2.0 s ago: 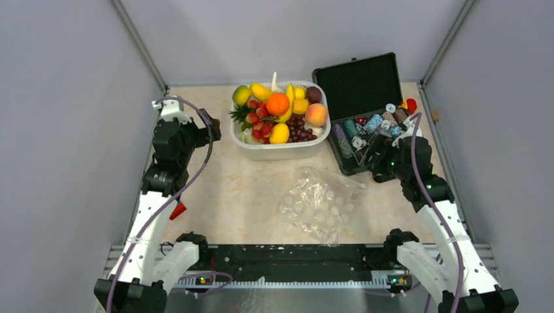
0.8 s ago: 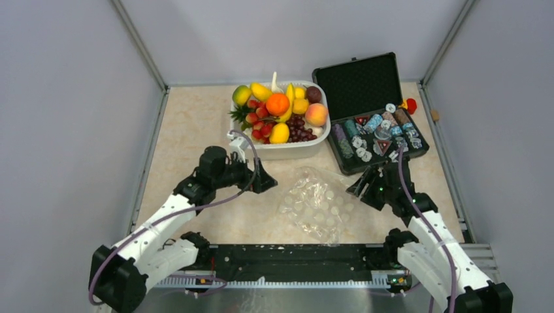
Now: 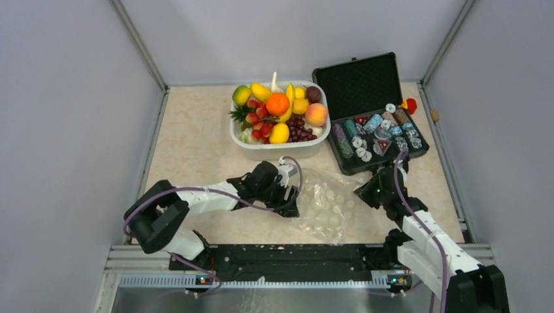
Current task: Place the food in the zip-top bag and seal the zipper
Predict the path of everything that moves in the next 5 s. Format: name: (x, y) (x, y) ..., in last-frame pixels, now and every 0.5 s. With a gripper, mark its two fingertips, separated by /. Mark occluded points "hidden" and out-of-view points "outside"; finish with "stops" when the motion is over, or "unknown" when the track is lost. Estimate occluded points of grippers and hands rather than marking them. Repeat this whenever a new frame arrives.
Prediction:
clear zip-top bag: (326, 205) (336, 209) (325, 201) (327, 202) (332, 204) (331, 202) (329, 200) (331, 192) (340, 186) (334, 208) (334, 208)
robot's left gripper: (287, 208)/(299, 215) (294, 218)/(305, 229) (272, 173)/(292, 187) (271, 157)/(289, 173) (287, 172)/(299, 189) (294, 180)/(303, 193) (298, 188)/(299, 189) (300, 194)/(303, 200) (299, 199)/(306, 207) (266, 172)/(283, 179) (235, 171)/(256, 170)
robot's right gripper: (355, 191)/(357, 193) (356, 185)/(356, 185) (347, 172)/(347, 172) (333, 165)/(333, 165) (330, 180)/(330, 180) (330, 182)/(330, 182) (331, 171)/(331, 171) (331, 153)/(331, 153) (331, 149)/(331, 149) (323, 148)/(339, 139) (303, 202)/(319, 200)

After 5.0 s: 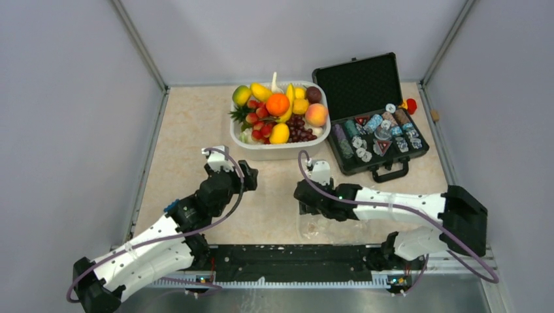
clear zip-top bag: (334, 208) (334, 208) (334, 205) (333, 190) (329, 192) (325, 189) (316, 196) (302, 204) stops
open black case of poker chips: (370, 115) (370, 115) (370, 115) (370, 115) (370, 115) (370, 115) (370, 115) (370, 115) (370, 115) (371, 115) (386, 110)
small red and yellow toy: (409, 105) (409, 105) (409, 105) (409, 105) (409, 105) (409, 105) (409, 105) (409, 105) (409, 105) (410, 105) (427, 104)
robot's left gripper: (235, 171)/(256, 170) (232, 174)/(255, 172) (233, 174)/(256, 172) (265, 176)/(283, 183) (290, 180)/(300, 188) (291, 186)/(300, 190) (295, 189)/(295, 189) (274, 200)/(274, 200) stops
robot's right gripper: (303, 202)/(319, 201) (311, 205)/(321, 206) (317, 205)/(317, 205) (327, 191)/(327, 191) (320, 195)/(320, 195) (317, 192)/(317, 192) (310, 193)/(324, 191) (335, 164)/(342, 167) (326, 170)/(331, 173) (327, 143)/(331, 145) (340, 127)/(345, 130)

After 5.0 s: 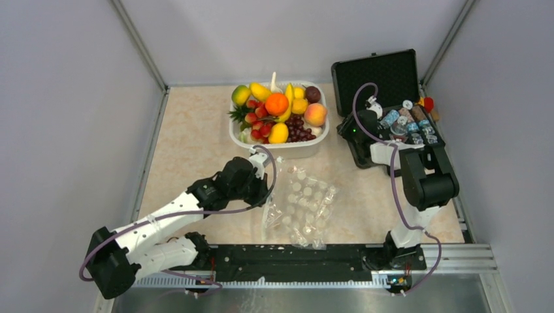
clear zip-top bag: (299, 203) (303, 203) (307, 198) (306, 190) (305, 181) (306, 181) (305, 183) (302, 188) (300, 189) stops
robot's left gripper: (271, 198)/(271, 198) (277, 197)/(277, 197) (284, 191)/(284, 191) (288, 184)/(288, 184) (289, 177)/(289, 177) (291, 178)/(291, 178) (293, 178)/(293, 178) (290, 175)/(290, 175) (292, 173)/(292, 173) (295, 176)/(295, 176) (296, 177)/(296, 177)
robot's right gripper: (340, 128)/(345, 130) (334, 129)/(344, 133) (320, 144)/(333, 146) (297, 175)/(312, 176) (292, 174)/(303, 175) (292, 168)/(301, 169) (292, 168)/(296, 169) (295, 172)/(296, 172) (295, 176)/(299, 177) (299, 169)/(304, 170) (301, 170)/(303, 171)

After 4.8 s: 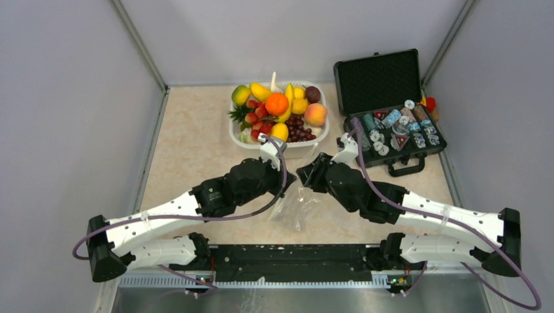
clear zip-top bag: (299, 192) (300, 194) (307, 193) (314, 192) (321, 188) stops
robot's left gripper: (296, 177)/(296, 177) (292, 174)/(292, 174) (285, 170)/(285, 170) (296, 178)/(301, 180) (285, 169)/(305, 178) (264, 146)/(288, 154) (254, 119)/(279, 126) (254, 120)/(276, 130) (255, 113)/(274, 122) (260, 118)/(269, 123) (264, 120)/(264, 120)
robot's right gripper: (299, 170)/(306, 171) (306, 173)/(306, 173) (335, 182)/(335, 182) (329, 180)/(329, 180) (329, 175)/(329, 175) (328, 169)/(328, 169) (324, 170)/(324, 170) stops

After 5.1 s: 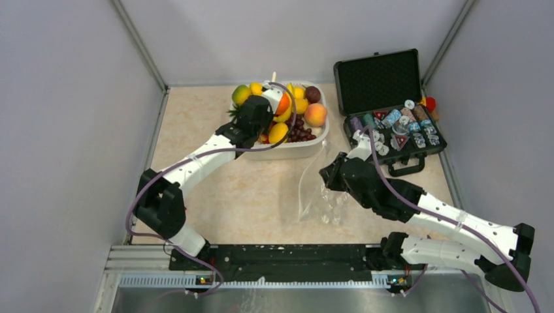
clear zip-top bag: (325, 187) (325, 188) (325, 188) (325, 187) (324, 187) (324, 185) (318, 185) (312, 185) (314, 190) (316, 185) (314, 181)
bunch of red fruit on a stem: (261, 124) (262, 121) (263, 122) (268, 123) (274, 130) (290, 166) (297, 173) (291, 169) (294, 172) (304, 182) (308, 180)
orange: (279, 104) (278, 105) (275, 107) hidden hidden (261, 118) stops
yellow banana: (287, 104) (287, 105) (283, 107) (280, 109) stops
robot's left gripper: (263, 118)/(263, 118) (254, 110)/(254, 110) (248, 108)/(248, 108) (252, 110)/(252, 110) (264, 125)/(264, 125) (281, 158)/(281, 158) (289, 167)/(289, 167) (279, 158)/(279, 158) (288, 166)/(288, 166) (303, 176)/(303, 176) (308, 173)/(308, 173)
robot's right gripper: (321, 170)/(321, 170) (323, 171)/(323, 171) (323, 171)/(323, 171) (322, 171)/(322, 171) (318, 166)/(318, 166) (318, 165)/(318, 165) (318, 165)/(318, 165) (315, 169)/(315, 169) (307, 169)/(307, 169) stops

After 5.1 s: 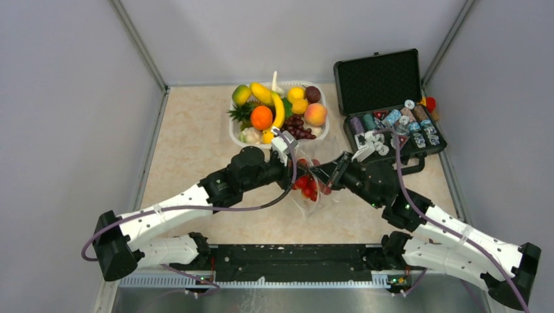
clear zip-top bag: (313, 180) (310, 183) (312, 184) (330, 182) (327, 184) stops
bunch of red fruit on a stem: (309, 180) (309, 187) (314, 192) (335, 193) (339, 201) stops
orange: (261, 118) (261, 118) (261, 118) (261, 118) (261, 118) (261, 118) (261, 118) (261, 118) (261, 118) (258, 113) (271, 124)
robot's left gripper: (307, 170)/(307, 170) (302, 162)/(312, 172) (275, 149)/(296, 165) (249, 141)/(275, 148) (244, 127)/(269, 131) (251, 119)/(273, 122) (251, 117)/(274, 119) (252, 118)/(275, 119) (254, 116)/(273, 117) (251, 111)/(269, 112) (263, 121)/(278, 124)
robot's right gripper: (310, 167)/(310, 167) (315, 166)/(315, 166) (322, 164)/(322, 164) (349, 160)/(349, 160) (323, 170)/(323, 170) (320, 165)/(320, 165) stops

